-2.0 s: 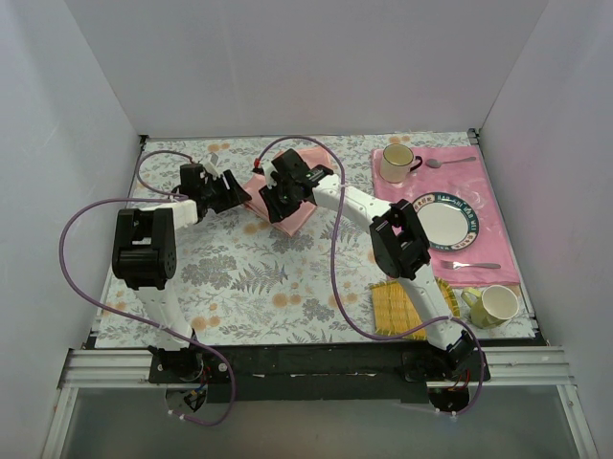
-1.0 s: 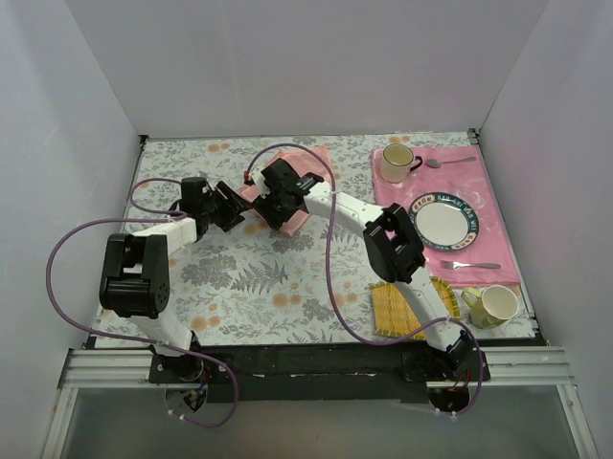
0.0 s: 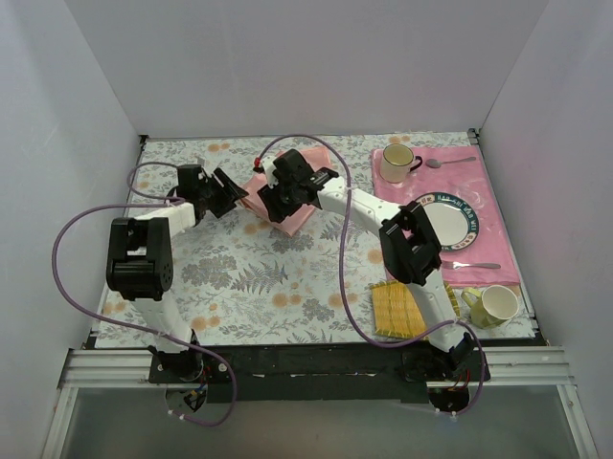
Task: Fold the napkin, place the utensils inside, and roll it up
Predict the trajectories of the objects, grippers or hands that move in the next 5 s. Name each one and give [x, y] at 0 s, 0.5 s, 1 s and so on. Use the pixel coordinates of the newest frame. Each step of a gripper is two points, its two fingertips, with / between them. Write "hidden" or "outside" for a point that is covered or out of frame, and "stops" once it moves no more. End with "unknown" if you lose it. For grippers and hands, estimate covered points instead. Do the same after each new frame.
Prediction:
robot's right gripper: [271, 219]/[282, 210] [271, 223]/[281, 215] [272, 221]/[281, 214] [272, 222]/[282, 214] [271, 221]/[281, 213] [271, 221]/[281, 213] [271, 220]/[282, 210] [270, 222]/[282, 209] [260, 227]/[271, 210] [263, 226]/[272, 209] [261, 219]/[269, 203]

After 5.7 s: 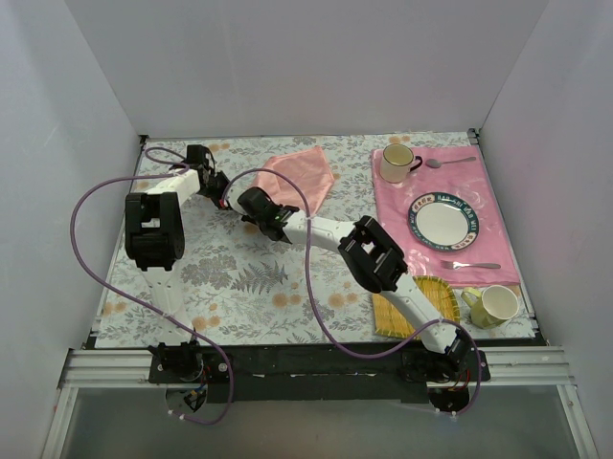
robot's left gripper: [247, 206]/[248, 204] [247, 204]/[249, 202] [247, 204]/[249, 202] [247, 205]/[249, 203] [248, 205]/[249, 203] [247, 204]/[249, 203] [247, 204]/[248, 203] [239, 210]/[249, 201] [255, 208]/[259, 204] [265, 214]/[266, 213] [270, 239]/[271, 238]
robot's right gripper: [270, 211]/[271, 208] [268, 213]/[268, 213] [264, 217]/[269, 208] [262, 216]/[270, 204] [262, 216]/[270, 205] [262, 223]/[273, 210] [268, 196]/[281, 187] [287, 215]/[291, 213] [288, 217]/[290, 216] [285, 210]/[287, 209] [285, 218]/[286, 218]

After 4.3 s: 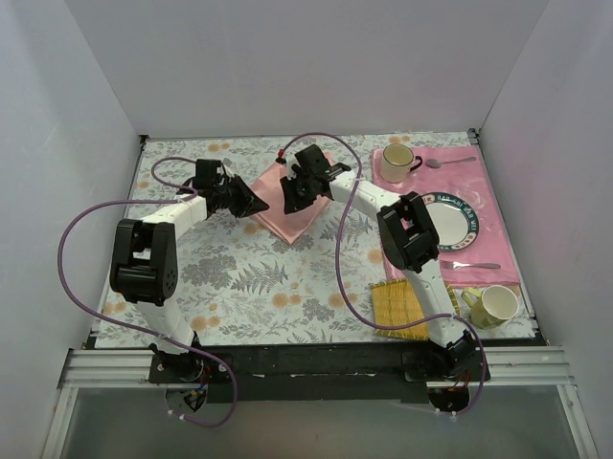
pink cloth napkin: [291, 196] [291, 196] [291, 196] [291, 196] [291, 196] [292, 196] [292, 196] [292, 196] [292, 196] [290, 201] [286, 210]
robot's left gripper: [267, 207]/[269, 206] [267, 230]/[268, 229] [271, 240]/[272, 239] [252, 232]/[259, 224] [239, 213]/[253, 196] [243, 214]/[253, 203] [246, 209]/[250, 205] [246, 208]/[249, 205] [245, 207]/[248, 205] [241, 212]/[246, 207] [229, 224]/[245, 206]
robot's right gripper: [286, 212]/[289, 210] [285, 218]/[287, 218] [284, 215]/[285, 214] [281, 222]/[292, 214] [278, 220]/[289, 209] [270, 227]/[281, 213] [267, 235]/[275, 221] [270, 234]/[274, 228] [274, 228]/[274, 228] [267, 235]/[267, 235] [265, 242]/[265, 242]

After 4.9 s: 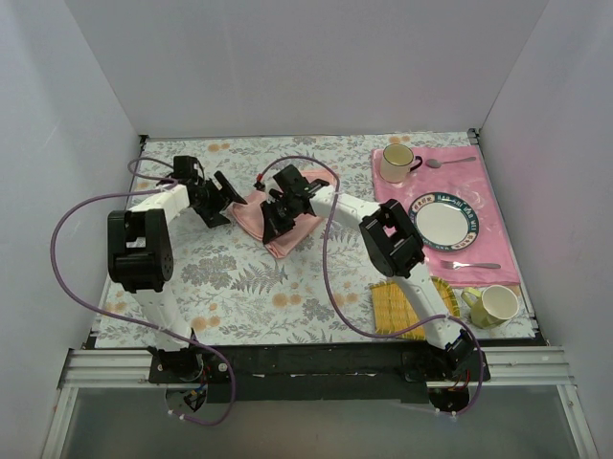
robot's left gripper: [229, 221]/[246, 203] [250, 238]/[264, 220] [251, 237]/[258, 227] [254, 233]/[255, 231] [255, 235]/[256, 233] [256, 232]/[258, 230] [255, 235]/[259, 229] [245, 225]/[258, 211] [246, 227]/[256, 215] [253, 227]/[258, 222] [269, 227]/[271, 224]
robot's right gripper: [264, 242]/[264, 242] [266, 243]/[266, 243] [267, 242]/[267, 242] [268, 240]/[270, 240] [260, 239]/[270, 227] [259, 250]/[266, 236] [264, 240]/[264, 240] [269, 235]/[269, 235] [274, 238]/[274, 238] [279, 235]/[279, 235] [279, 235]/[279, 235]

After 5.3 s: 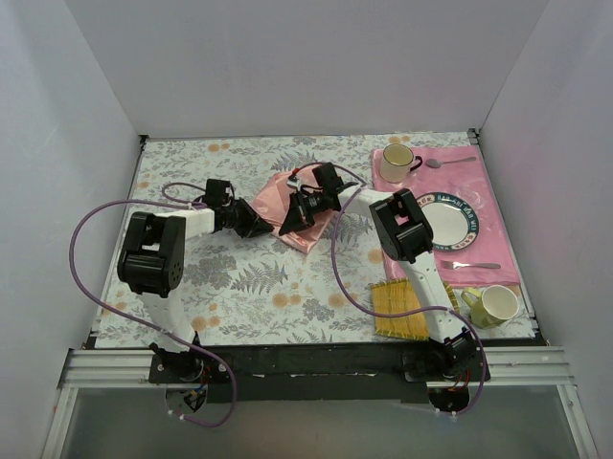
robot's left gripper: [272, 229]/[274, 227] [276, 224]/[277, 222] [268, 216]/[273, 211] [249, 220]/[252, 218] [259, 208]/[262, 205] [265, 207]/[267, 204] [262, 203]/[267, 199] [277, 210]/[279, 207] [263, 206]/[266, 202] [269, 211]/[271, 209] [277, 212]/[279, 210]

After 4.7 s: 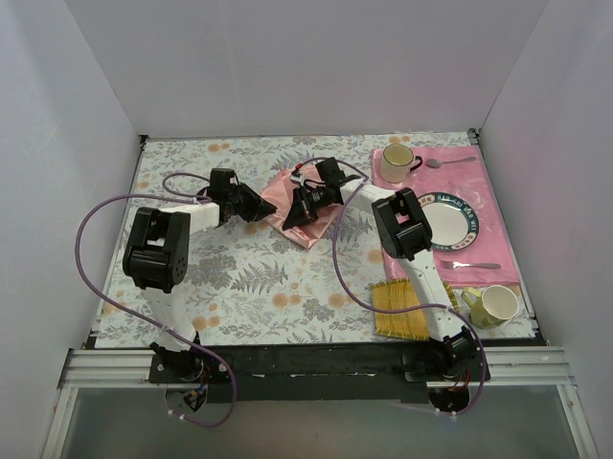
robot's right gripper: [284, 228]/[284, 228] [284, 228]/[284, 228] [284, 223]/[288, 225] [298, 217]/[308, 216] [298, 229]/[309, 224] [303, 231]/[306, 229] [312, 231]/[312, 231] [312, 227]/[314, 226] [277, 236]/[284, 219] [282, 239]/[287, 223] [287, 234]/[292, 218]

